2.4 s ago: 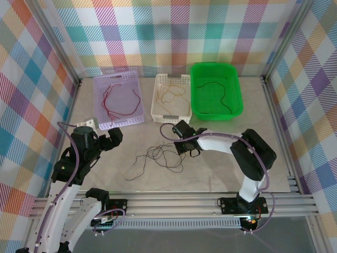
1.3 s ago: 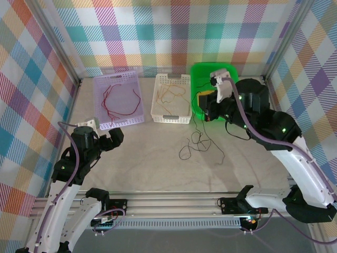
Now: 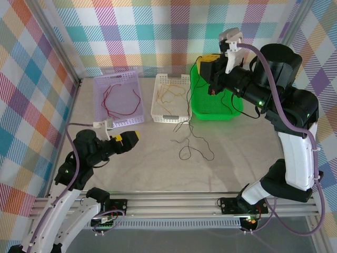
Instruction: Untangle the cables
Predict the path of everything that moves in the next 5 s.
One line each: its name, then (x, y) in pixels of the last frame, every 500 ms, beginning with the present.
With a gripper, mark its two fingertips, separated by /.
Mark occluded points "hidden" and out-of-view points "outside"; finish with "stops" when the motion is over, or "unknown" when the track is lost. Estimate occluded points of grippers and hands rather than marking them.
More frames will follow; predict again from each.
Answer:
black cable: (190, 100) (190, 102) (186, 99) (194, 100) (196, 102) (199, 99) (209, 91) (208, 77) (204, 66) (210, 65) (211, 88)
black cable: (192, 147) (193, 147) (194, 147) (199, 145) (201, 145) (200, 149) (194, 154) (180, 155) (170, 157) (167, 158) (166, 158)
robot's left gripper: (126, 136)/(139, 133) (154, 149)/(163, 153) (185, 147)/(198, 156) (197, 138)/(212, 147) (206, 136)/(212, 139) (207, 144)/(207, 144) (190, 152)/(190, 152) (169, 142)/(169, 142) (155, 144)/(155, 144) (150, 148)/(150, 148) (148, 148)/(148, 148)
robot's right gripper: (199, 60)/(199, 60) (193, 62)/(193, 62) (187, 65)/(187, 65) (194, 70)/(194, 70) (194, 74)/(194, 74) (202, 69)/(202, 69) (225, 48)/(225, 48) (218, 31)/(218, 31) (224, 20)/(224, 20) (226, 28)/(226, 28) (220, 54)/(220, 54)

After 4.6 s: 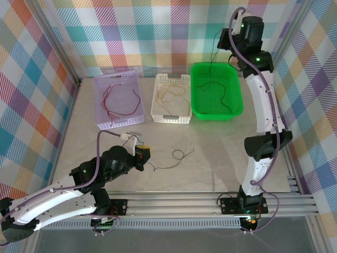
black cable: (212, 64) (211, 94) (207, 99) (208, 104) (207, 104) (205, 102) stops
black cable: (166, 158) (165, 158) (165, 158) (165, 158) (165, 158) (165, 158) (166, 158) (167, 158) (168, 149) (171, 135) (187, 111)
robot's left gripper: (150, 148)/(150, 148) (148, 148)/(148, 148) (147, 149)/(147, 149) (147, 149)/(147, 149) (148, 151)/(148, 151) (149, 152)/(149, 152) (149, 150)/(149, 150) (151, 145)/(151, 145) (154, 136)/(154, 136) (172, 101)/(172, 101) (198, 50)/(198, 50)
robot's right gripper: (225, 32)/(225, 32) (219, 59)/(219, 59) (217, 77)/(217, 77) (215, 92)/(215, 92) (214, 95)/(216, 96) (211, 96)/(221, 100) (206, 103)/(223, 107) (221, 135)/(241, 135) (225, 145)/(245, 145) stops

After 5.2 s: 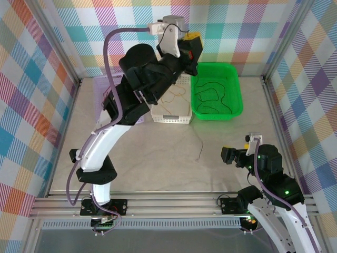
black cable: (196, 100) (207, 90) (213, 95) (212, 104) (210, 120) (215, 106) (212, 89) (211, 76) (214, 83) (210, 95) (210, 96)
robot's left gripper: (199, 34)/(199, 34) (220, 28)/(220, 28) (228, 36)/(228, 36) (223, 34)/(223, 34) (204, 43)/(214, 45) (170, 85)/(193, 92) (140, 115)/(163, 120) (117, 136)/(140, 137) (101, 147)/(123, 146) stops
robot's right gripper: (224, 146)/(244, 145) (221, 143)/(239, 139) (205, 106)/(222, 100) (205, 100)/(207, 99) (214, 95)/(214, 95) (225, 85)/(225, 85) (227, 66)/(227, 66) (221, 46)/(221, 46) (220, 39)/(220, 39) (219, 69)/(219, 69) (212, 79)/(224, 81)

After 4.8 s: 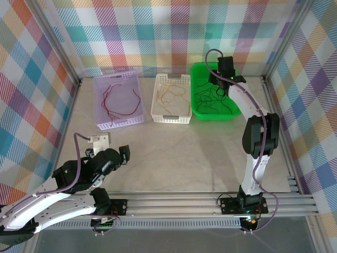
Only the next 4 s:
robot's left gripper: (102, 147)/(124, 146) (102, 144)/(125, 142) (106, 138)/(129, 136) (103, 134)/(124, 129) (102, 125)/(121, 119) (101, 121)/(119, 117) (104, 128)/(122, 125) (106, 126)/(123, 124) (107, 125)/(125, 124)
robot's right gripper: (214, 75)/(221, 77) (215, 81)/(231, 84) (221, 103)/(240, 106) (228, 122)/(248, 125) (225, 123)/(243, 125) (227, 120)/(244, 122) (225, 126)/(242, 128) (224, 121)/(241, 122) (224, 122)/(241, 122)

